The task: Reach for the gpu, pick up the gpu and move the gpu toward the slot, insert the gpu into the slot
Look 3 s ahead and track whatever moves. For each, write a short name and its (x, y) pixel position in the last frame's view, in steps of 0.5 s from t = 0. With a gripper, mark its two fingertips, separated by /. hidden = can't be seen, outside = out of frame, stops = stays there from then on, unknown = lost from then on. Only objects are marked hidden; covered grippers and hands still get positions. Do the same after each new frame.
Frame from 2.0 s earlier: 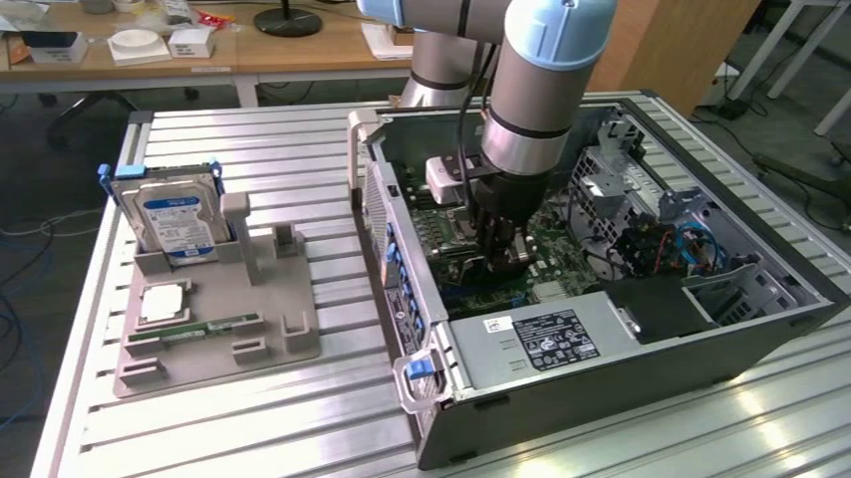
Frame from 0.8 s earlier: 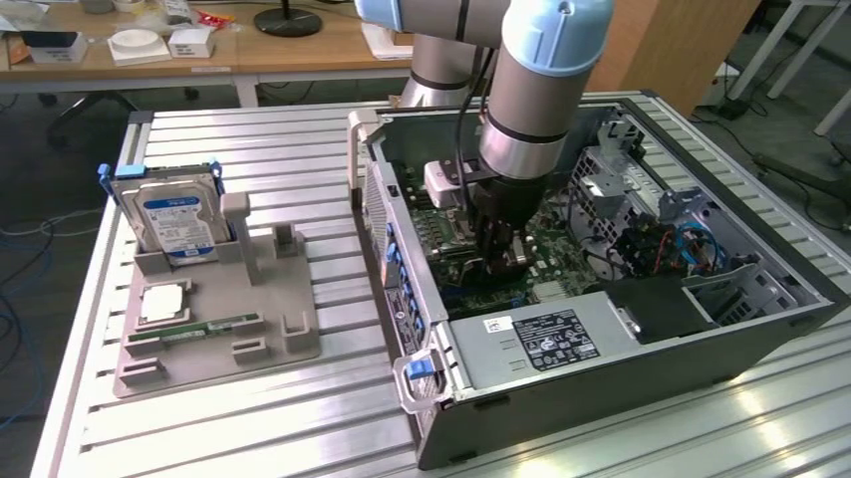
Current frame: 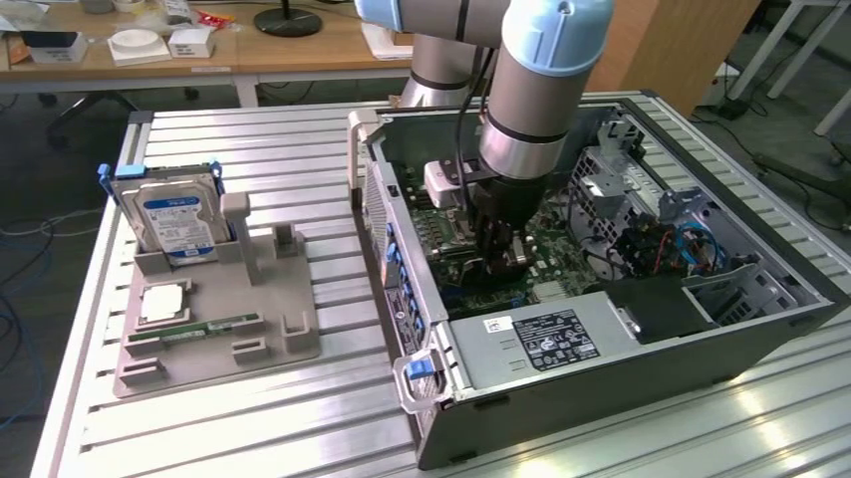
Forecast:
gripper: (480, 269)/(485, 279) (480, 268)/(485, 279) (481, 262)/(487, 276) (483, 255)/(490, 269) (485, 247)/(492, 262) stops

